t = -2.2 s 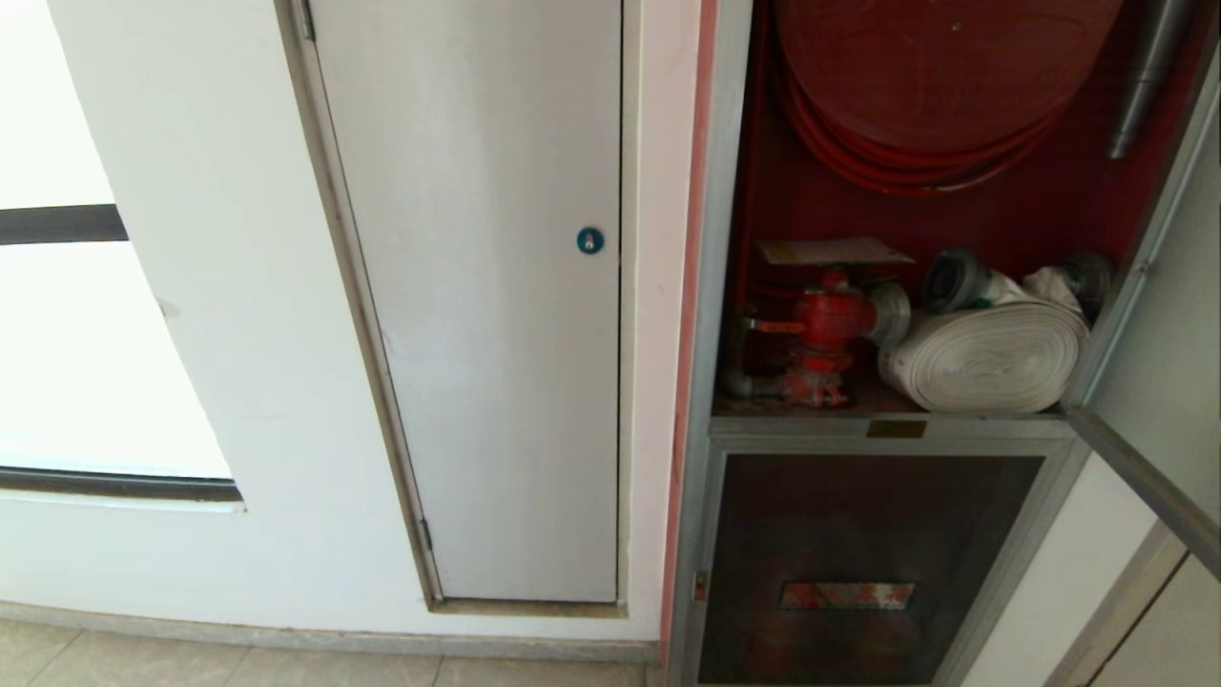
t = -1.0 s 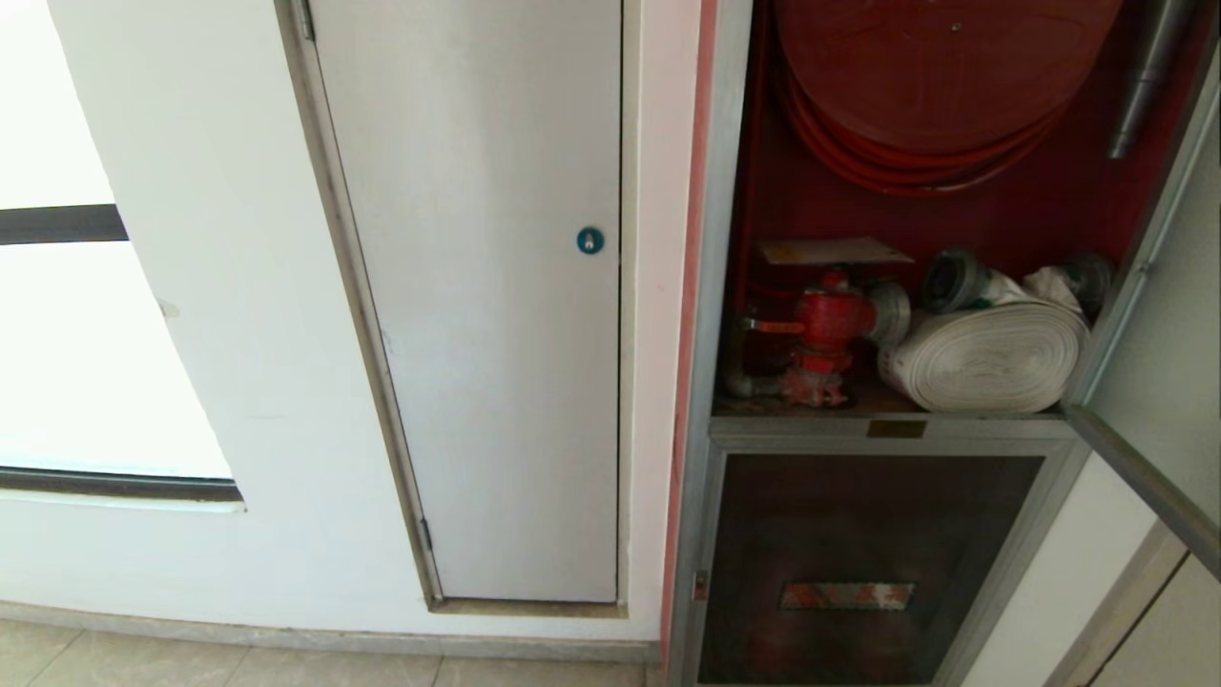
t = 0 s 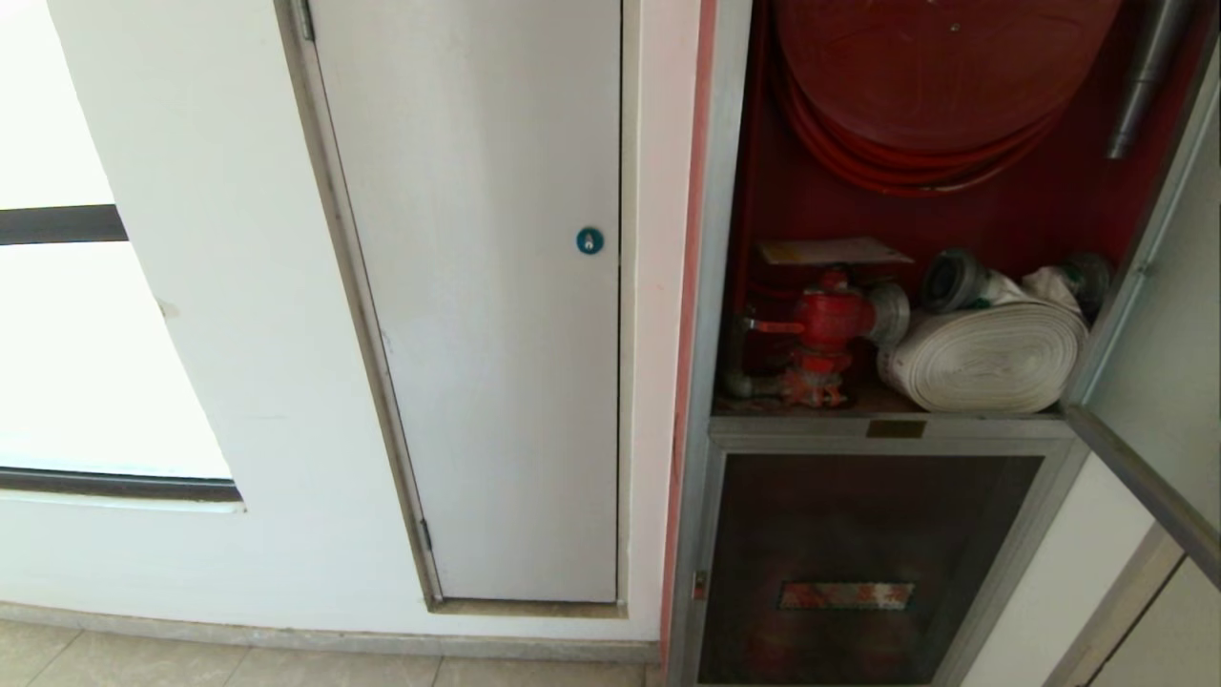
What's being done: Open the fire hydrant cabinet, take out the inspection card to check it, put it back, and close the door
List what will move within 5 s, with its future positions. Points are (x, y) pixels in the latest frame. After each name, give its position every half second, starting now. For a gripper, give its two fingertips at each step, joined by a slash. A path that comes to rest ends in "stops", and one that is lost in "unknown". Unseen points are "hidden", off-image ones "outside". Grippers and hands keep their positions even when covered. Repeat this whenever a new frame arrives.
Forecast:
frosted glass cabinet door with sticker: (1169, 349) (1169, 361) (1169, 383) (1160, 414) (1137, 416) (1089, 379) (1010, 234) (973, 217) stops
black gripper with white tips: outside outside outside outside outside (1167, 284)/(1165, 294) (997, 237)/(997, 248) (926, 241)/(926, 251) (900, 251)/(900, 260) (959, 253)/(958, 265) (1169, 298)/(1166, 311)

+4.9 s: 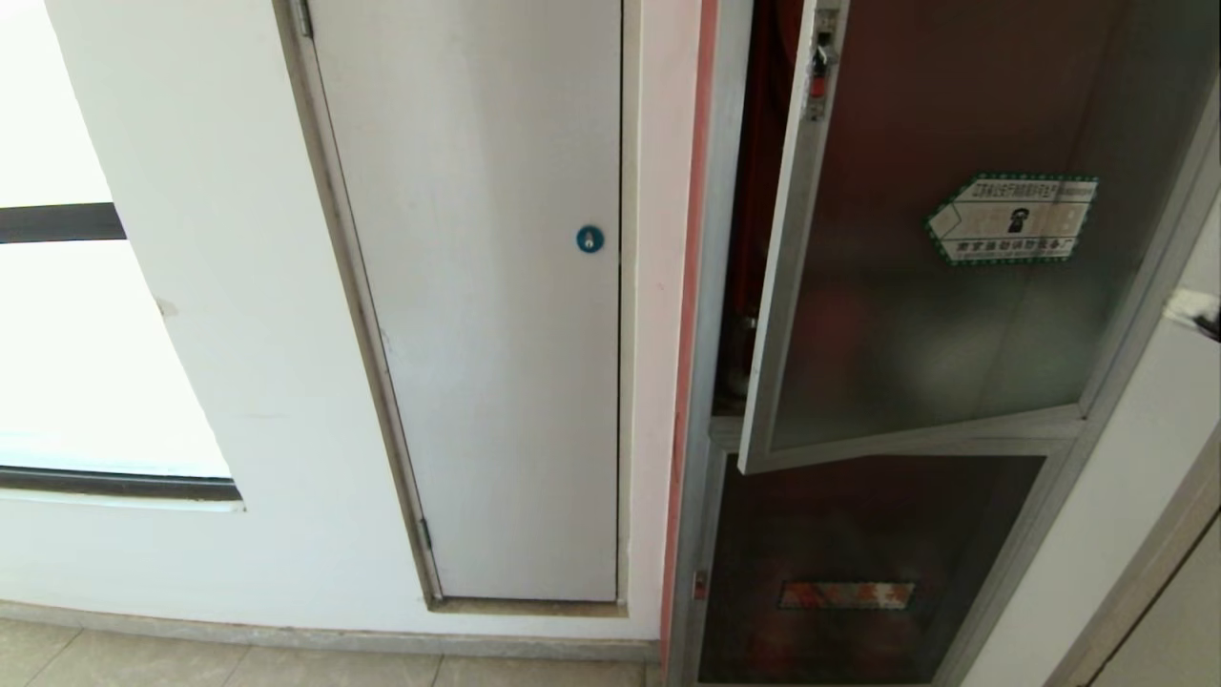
frosted glass cabinet door with sticker: (965, 212) (965, 212) (965, 212) (965, 212) (965, 212) (965, 212) (965, 212) (965, 212) (965, 214) (982, 236) (1017, 279)

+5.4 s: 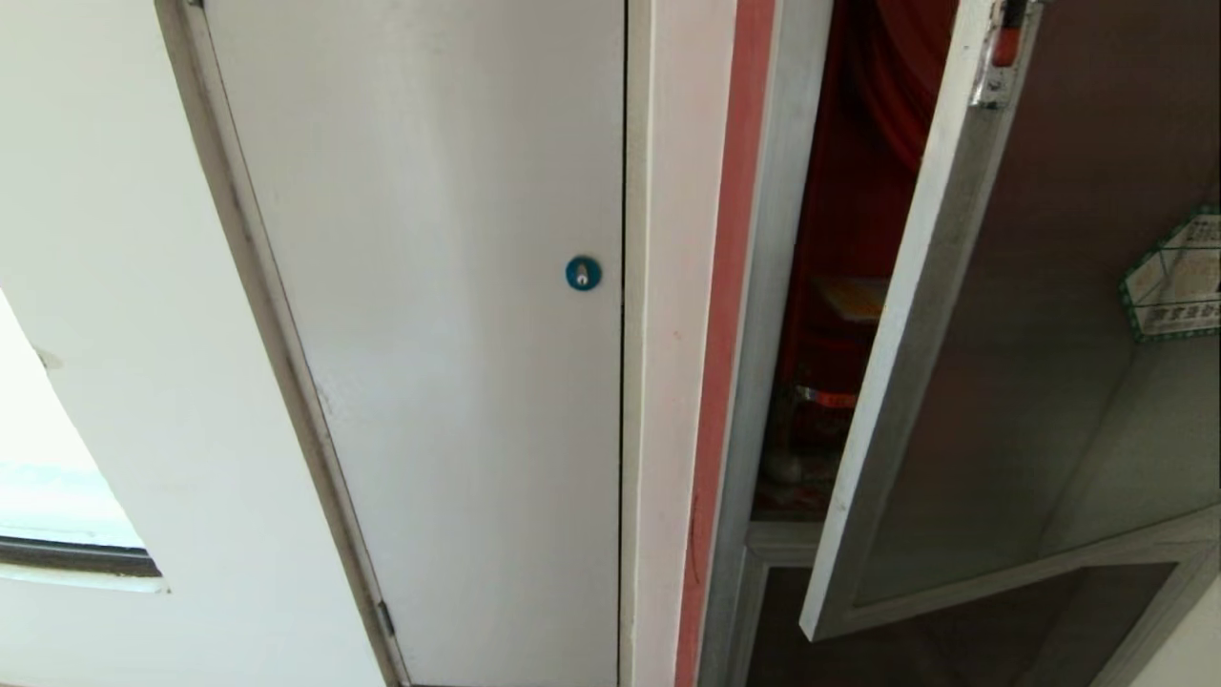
frosted glass cabinet door with sticker: (1045, 313) (1092, 395) (1090, 399) (1089, 399) (1089, 399) (1089, 399) (1089, 399) (1090, 399) (1082, 388) (1062, 366) (1040, 341)
black gripper with white tips: outside outside outside outside outside outside outside outside (1034, 381)/(1034, 398) (962, 341)/(962, 357) (918, 307)/(918, 321)

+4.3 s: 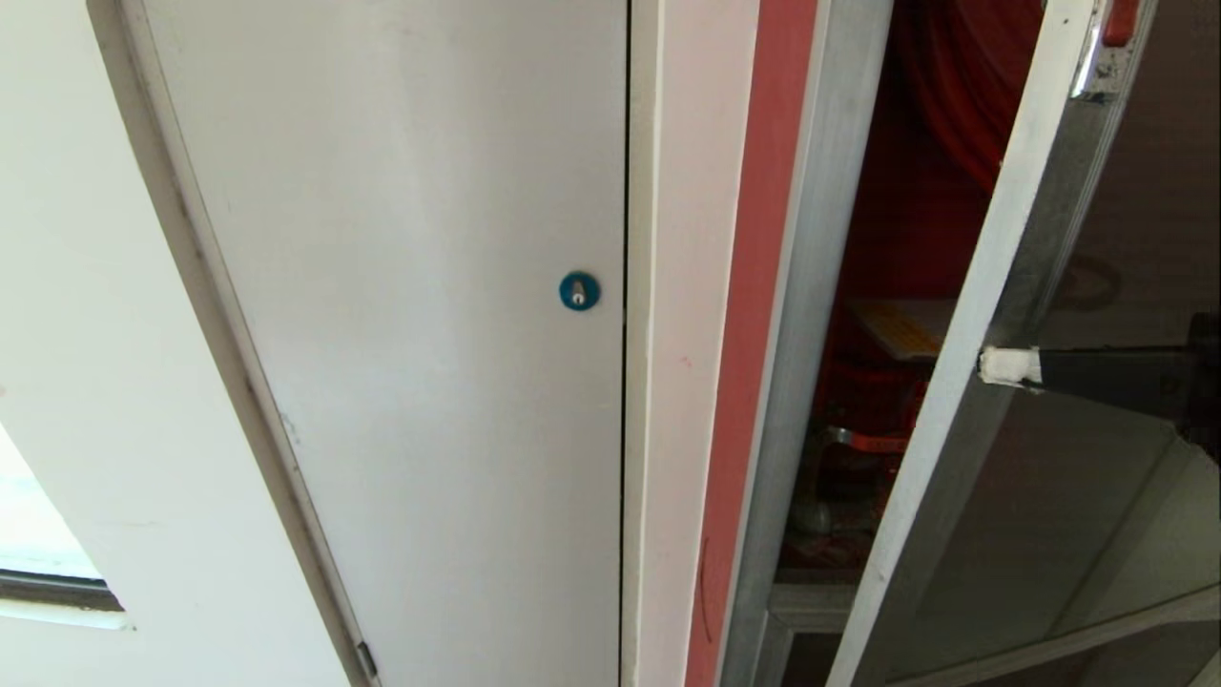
frosted glass cabinet door with sticker: (1072, 378) (1050, 353) (1032, 328) (1023, 310) (1017, 303) (1023, 306) stops
black gripper with white tips: (983, 357)/(983, 374) (939, 323)/(939, 338) (895, 299)/(895, 312) (860, 298)/(860, 309) (845, 289)/(845, 301) (864, 276)/(864, 289) (873, 249)/(872, 262) (875, 215)/(873, 229) (878, 190)/(876, 203) (937, 134)/(934, 149) outside

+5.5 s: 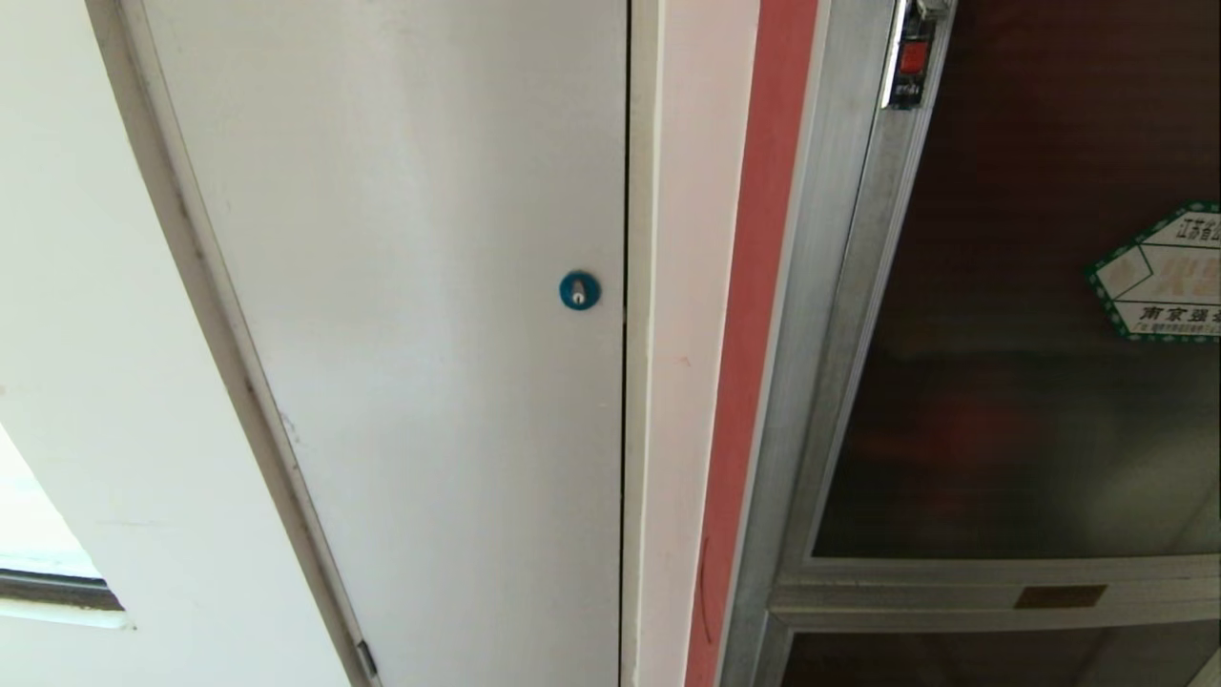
black gripper with white tips: outside outside outside outside outside (924, 0)/(924, 6) (918, 5)/(918, 20) (909, 32)/(909, 47) (900, 41)/(899, 56) stops

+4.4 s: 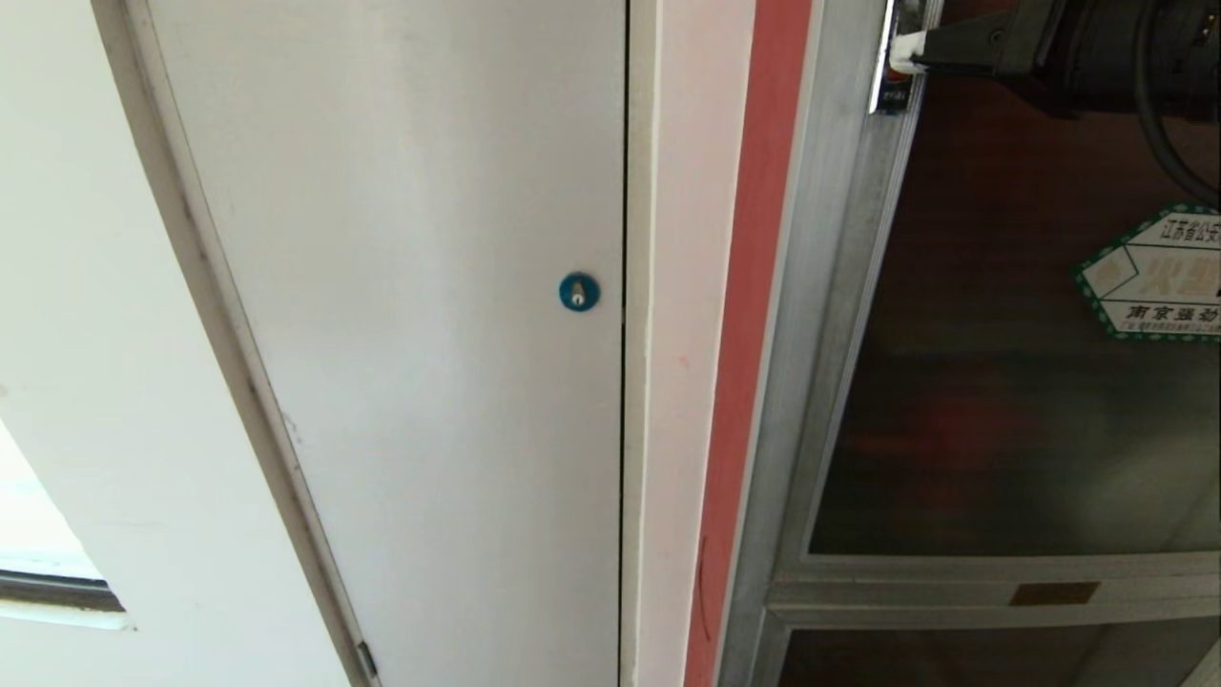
black gripper with white tips: (893, 46)/(893, 61) (898, 41)/(898, 57) (904, 36)/(902, 53) (908, 32)/(906, 50) outside outside outside outside outside outside (958, 100)/(956, 118)

